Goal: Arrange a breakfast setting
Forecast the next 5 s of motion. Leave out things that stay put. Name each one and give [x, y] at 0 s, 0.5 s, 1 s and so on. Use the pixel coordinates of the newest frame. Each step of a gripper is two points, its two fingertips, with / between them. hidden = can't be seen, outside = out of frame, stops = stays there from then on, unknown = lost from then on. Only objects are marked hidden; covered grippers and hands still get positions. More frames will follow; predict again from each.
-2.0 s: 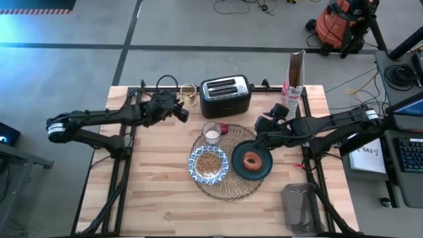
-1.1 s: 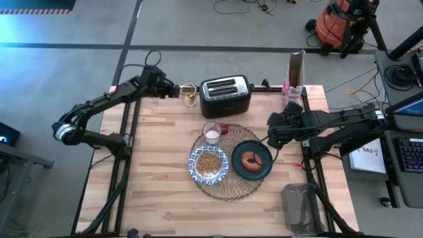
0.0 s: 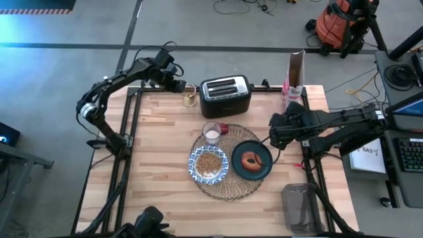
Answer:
robot's left gripper: [178, 91]/[180, 92] [182, 89]/[185, 90] [175, 94]/[178, 96] [180, 94]/[183, 95] [181, 94]/[184, 95] [178, 94]/[179, 97] [181, 95]/[181, 99] [182, 95]/[182, 99] [182, 96]/[183, 99] [184, 95]/[184, 95] [187, 91]/[187, 91]

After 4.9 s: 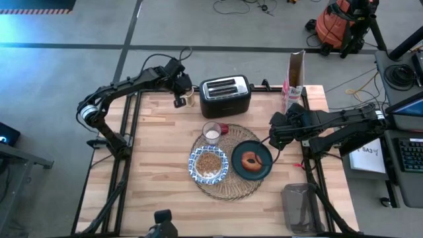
iridescent metal spoon: [187, 95] [187, 91] [184, 86] [184, 88] [184, 90] [192, 90] [197, 96] [201, 98] [200, 94] [201, 97] [196, 95]
robot's left gripper: [186, 92]/[186, 92] [187, 85]/[187, 85] [178, 81]/[178, 81] [176, 82]/[176, 82] [183, 89]/[183, 89] [189, 98]/[189, 98] [194, 107]/[194, 107] [196, 111]/[196, 111] [198, 107]/[198, 107] [202, 108]/[202, 108] [198, 112]/[198, 112]
robot's right gripper: [274, 130]/[282, 118] [274, 130]/[282, 118] [271, 131]/[280, 119] [261, 137]/[271, 126] [239, 137]/[246, 125] [227, 132]/[232, 119] [224, 127]/[227, 117] [221, 113]/[226, 105] [211, 110]/[215, 102] [207, 110]/[213, 103] [214, 112]/[220, 104]

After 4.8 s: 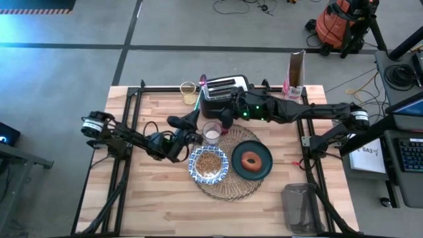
iridescent metal spoon: [198, 97] [193, 93] [182, 84] [164, 70] [157, 80] [164, 111] [172, 135] [177, 147] [181, 153] [183, 157] [180, 159]
robot's left gripper: [199, 109]/[199, 109] [198, 112]/[198, 112] [182, 99]/[182, 99] [161, 76]/[161, 76] [154, 81]/[154, 81] [166, 106]/[166, 106] [174, 130]/[174, 130] [179, 144]/[179, 144] [185, 156]/[185, 156] [185, 162]/[185, 162] [183, 167]/[183, 169]
robot's right gripper: [210, 110]/[216, 103] [219, 112]/[226, 105] [231, 107]/[238, 100] [232, 108]/[239, 101] [233, 110]/[241, 102] [234, 110]/[241, 103] [235, 110]/[244, 102] [240, 119]/[247, 110] [246, 124]/[253, 114] stops

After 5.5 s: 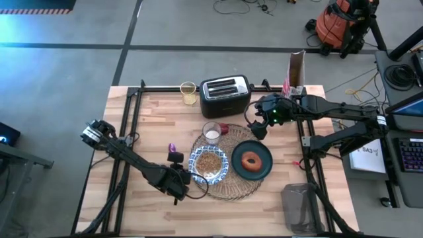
iridescent metal spoon: [176, 161] [176, 160] [175, 159] [175, 159] [175, 159] [177, 158] [178, 158] [180, 157] [183, 158] [186, 158] [187, 158]
robot's left gripper: [184, 170]/[183, 172] [183, 171]/[183, 175] [176, 167]/[176, 172] [171, 163]/[171, 164] [166, 152]/[166, 152] [173, 149]/[173, 149] [176, 152]/[176, 152] [180, 155]/[180, 155] [185, 155]/[185, 155] [184, 155]/[184, 155] [174, 152]/[174, 152]

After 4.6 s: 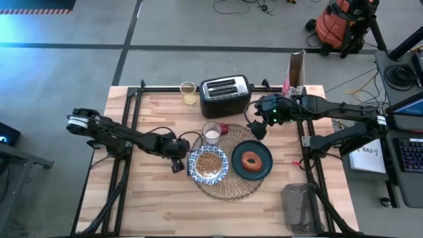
robot's left gripper: [183, 155]/[183, 155] [175, 151]/[175, 151] [177, 145]/[177, 145] [178, 144]/[178, 144] [177, 142]/[177, 142] [171, 140]/[171, 140] [166, 135]/[166, 135] stops
robot's right gripper: [247, 125]/[254, 115] [247, 125]/[254, 115] [247, 125]/[254, 115] [247, 125]/[254, 115] [247, 125]/[254, 115] [247, 125]/[254, 115] [247, 125]/[254, 115] [248, 124]/[255, 114] [255, 127]/[261, 118] [261, 114]/[267, 107] [264, 126]/[267, 115]

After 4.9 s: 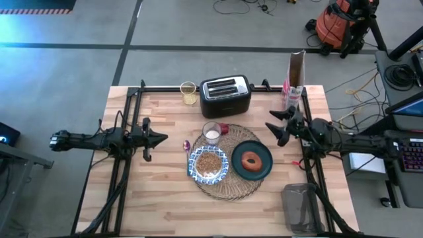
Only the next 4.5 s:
robot's right gripper: [264, 123]/[268, 112] [267, 129]/[269, 117] stops

